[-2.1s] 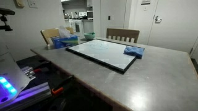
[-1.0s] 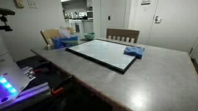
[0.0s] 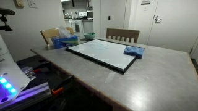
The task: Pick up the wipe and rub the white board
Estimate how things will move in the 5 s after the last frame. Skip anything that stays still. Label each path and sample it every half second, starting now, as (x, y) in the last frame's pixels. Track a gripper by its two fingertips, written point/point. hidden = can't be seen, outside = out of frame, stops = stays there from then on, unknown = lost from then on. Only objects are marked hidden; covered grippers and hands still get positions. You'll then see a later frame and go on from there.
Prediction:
gripper: (89, 7)/(75, 7) (81, 11)/(68, 9) (79, 12)/(66, 11) (77, 17)/(65, 17) (76, 24)/(66, 24) (74, 24)/(65, 24) (70, 26)/(62, 26) (67, 30)/(60, 30) (67, 31)/(61, 32) (65, 32)/(63, 32) (62, 31)/(62, 31)

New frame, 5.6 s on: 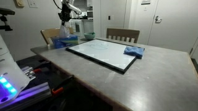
white wipe: (64, 31) (65, 28) (75, 21) (84, 24) (86, 32) (76, 36) (67, 37) (71, 40) (73, 43) (75, 43) (76, 44)
gripper: (63, 26)/(63, 26) (66, 19)/(66, 19) (73, 9)/(73, 9) (82, 4)/(82, 4) (82, 23)/(81, 23) (72, 25)/(72, 25) (65, 26)/(65, 26) (68, 30)/(68, 30) (74, 34)/(74, 34) (73, 36)/(73, 36) (74, 38)/(74, 38)

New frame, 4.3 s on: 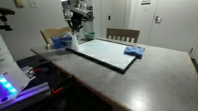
white wipe: (75, 43) (75, 44) (76, 45) (76, 46) (76, 47) (76, 48) (79, 48) (85, 46) (88, 46) stops
gripper: (73, 35)/(73, 35) (75, 37)/(75, 37) (73, 40)/(73, 40) (75, 43)/(75, 43) (76, 46)/(76, 46) (76, 49)/(76, 49) (78, 48)/(78, 48) (85, 44)/(84, 44) (88, 44)/(88, 44) (88, 44)/(88, 44) (87, 46)/(87, 46)

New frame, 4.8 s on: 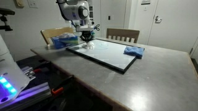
white wipe: (89, 46) (90, 46) (92, 46) (95, 46) (93, 45) (94, 45) (96, 45) (97, 46) (95, 46) (93, 45) (92, 45)
gripper: (88, 45)/(88, 45) (88, 46)/(88, 46) (91, 46)/(91, 46) (93, 45)/(93, 45) (91, 45)/(91, 45) (92, 45)/(92, 45) (98, 47)/(98, 47) (97, 46)/(97, 46) (90, 45)/(90, 45) stops

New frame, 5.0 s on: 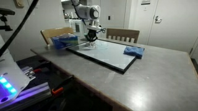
white wipe: (92, 45) (90, 46) (91, 46) (93, 45) (92, 45) (93, 44) (96, 45) (99, 46) (95, 46) (91, 45) (91, 46)
gripper: (91, 45)/(90, 45) (88, 46)/(88, 46) (88, 46)/(88, 46) (91, 46)/(91, 46) (92, 45)/(92, 45) (90, 44)/(90, 44) (94, 45)/(94, 45) (101, 47)/(101, 47) (100, 47)/(100, 47) (89, 45)/(89, 45) (90, 46)/(90, 46)

